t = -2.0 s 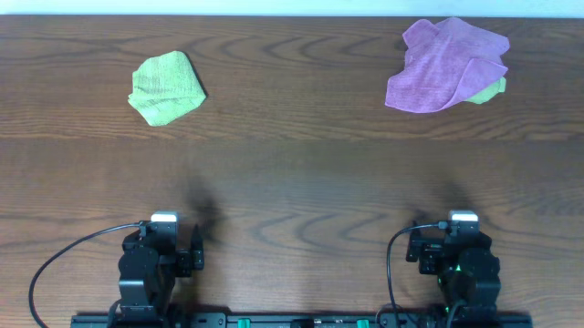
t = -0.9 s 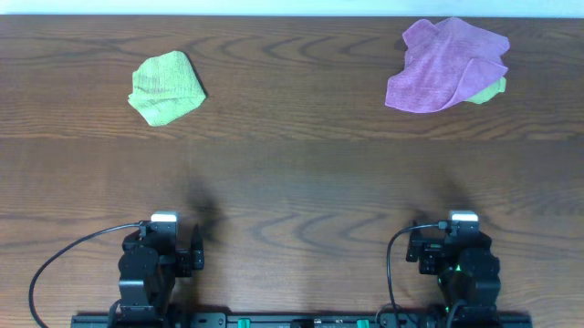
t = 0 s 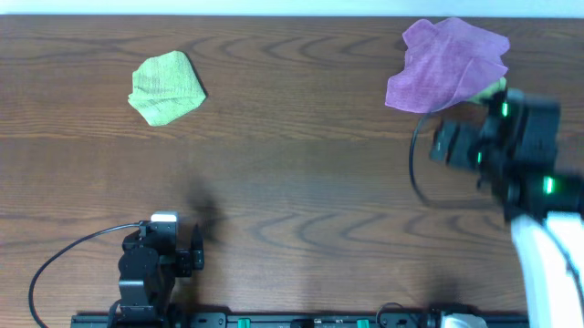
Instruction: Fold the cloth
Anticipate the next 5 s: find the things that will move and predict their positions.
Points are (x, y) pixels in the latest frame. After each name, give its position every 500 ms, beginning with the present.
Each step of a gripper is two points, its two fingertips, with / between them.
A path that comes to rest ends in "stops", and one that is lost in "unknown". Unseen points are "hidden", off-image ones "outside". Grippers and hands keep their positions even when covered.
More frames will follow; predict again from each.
purple cloth: (445, 66) (445, 66) (446, 66) (446, 66) (447, 66) (449, 51) (427, 73) (423, 71) (383, 100) (332, 149) (321, 142)
green cloth: (458, 71) (458, 71) (458, 71) (458, 71) (458, 71) hidden hidden (449, 90) (442, 93) (437, 95) (437, 95)
robot's right gripper: (436, 127)/(488, 139) (439, 53)/(489, 63) (443, 44)/(487, 54) (437, 65)/(473, 76) (459, 72)/(459, 72) (450, 37)/(450, 37) (449, 53)/(450, 53) (448, 54)/(448, 54) (412, 55)/(412, 55) (344, 111)/(344, 111) (303, 89)/(322, 81)

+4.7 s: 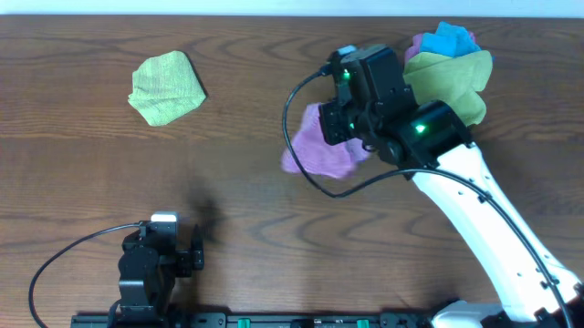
purple cloth: (325, 143) (318, 141) (312, 138) (306, 136) (306, 136) (306, 136) (306, 136) (306, 136) (305, 135) (292, 123) (296, 113)
robot's left gripper: (152, 225)/(197, 227) (149, 226)/(194, 227) (149, 226)/(194, 227) (151, 223)/(196, 223) (164, 221)/(204, 215) (179, 220)/(210, 209) (192, 218)/(222, 207) (199, 178)/(232, 163) (206, 174)/(238, 160) (198, 172)/(231, 158) (196, 166)/(230, 152)
robot's right gripper: (325, 108)/(325, 108) (308, 76)/(351, 62) (307, 96)/(351, 83) (288, 134)/(328, 128) (259, 103)/(292, 99) (305, 133)/(342, 134) (313, 159)/(348, 157) (309, 166)/(334, 166) (319, 162)/(319, 162) (306, 92)/(306, 92) (312, 70)/(312, 70)

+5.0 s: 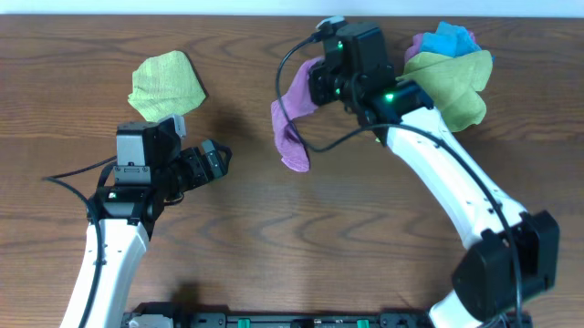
purple cloth: (297, 112) (304, 112) (311, 112) stops
robot's right gripper: (315, 66)/(315, 66) (346, 58)/(351, 57) (319, 43)/(354, 33) (275, 89)/(304, 78) (266, 109)/(293, 102) (274, 112)/(283, 110) (257, 105)/(269, 102) (276, 130)/(302, 123) (275, 176)/(300, 166) (271, 168)/(296, 158) (278, 165)/(293, 159)

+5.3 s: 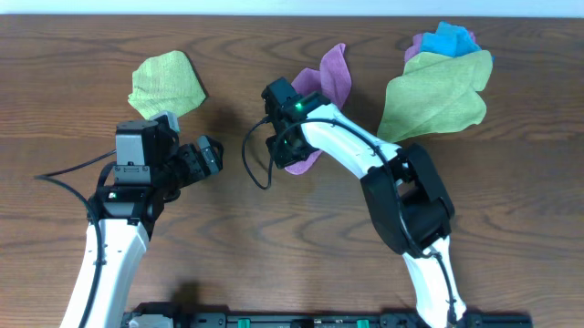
purple cloth: (315, 110) (297, 91) (310, 93) (323, 96) (336, 99) (344, 105) (328, 95) (322, 91) stops
robot's left gripper: (186, 161)/(221, 147) (183, 152)/(219, 138) (179, 149)/(215, 135) (170, 147)/(203, 128) (188, 152)/(214, 126) (197, 152)/(223, 128) stops
robot's right gripper: (285, 159)/(285, 159) (247, 94)/(247, 94) (229, 78)/(229, 78) (321, 77)/(321, 77) (396, 77)/(396, 77) (374, 33)/(374, 33) (336, 23)/(345, 22) (308, 30)/(350, 20) (307, 71)/(341, 66) (304, 91)/(332, 87) (332, 93)/(345, 92)

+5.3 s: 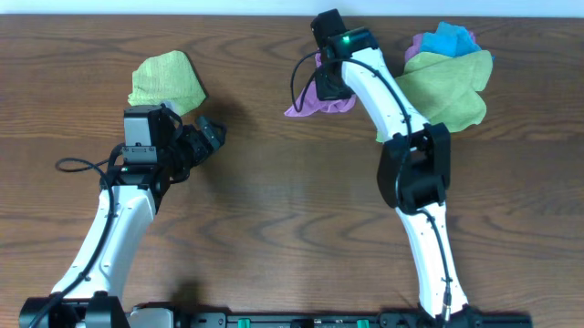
purple cloth: (324, 91) (302, 96) (274, 100) (259, 91) (256, 85) (256, 85) (256, 85) (256, 85) (256, 85) (262, 87) (266, 87)
robot's left gripper: (198, 150)/(225, 128) (189, 150)/(216, 126) (189, 149)/(215, 126) (189, 150)/(215, 126) (189, 150)/(215, 126) (189, 150)/(215, 126) (189, 150)/(215, 126) (189, 150)/(215, 126) (188, 150)/(215, 126) (196, 152)/(220, 125) (226, 163)/(254, 140)
robot's right gripper: (337, 93)/(337, 93) (288, 113)/(288, 113) (271, 73)/(271, 73) (257, 47)/(257, 47) (243, 58)/(273, 49) (243, 64)/(281, 57) (268, 89)/(288, 89) (264, 96)/(280, 97) (265, 103)/(265, 103) (299, 96)/(299, 96) (303, 93)/(303, 93)

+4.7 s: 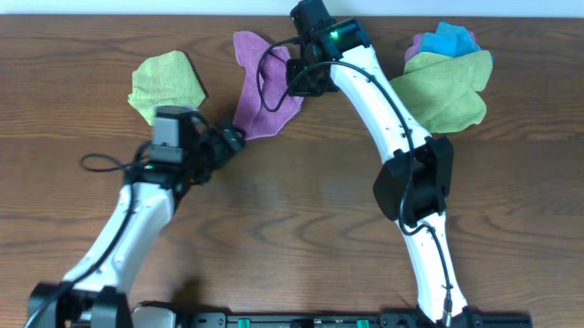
purple cloth: (266, 87) (267, 87) (268, 87) (271, 85) (274, 82) (279, 77) (284, 66) (282, 60) (279, 55) (283, 78) (281, 97)
robot's left gripper: (220, 158)/(247, 134) (224, 147)/(253, 126) (226, 140)/(256, 121) (243, 134)/(249, 130) (234, 108)/(235, 108) (224, 83)/(225, 83) (216, 44)/(217, 44) (212, 39)/(213, 39) (218, 40)/(219, 40) (223, 88)/(224, 88) (219, 119)/(219, 119)
robot's right gripper: (301, 90)/(301, 90) (303, 93)/(303, 93) (303, 93)/(303, 93) (303, 92)/(303, 92) (331, 80)/(331, 80) (342, 78)/(342, 78) (346, 41)/(346, 41) (337, 23)/(337, 23) (338, 11)/(338, 11) (341, 67)/(341, 67) (340, 101)/(340, 101)

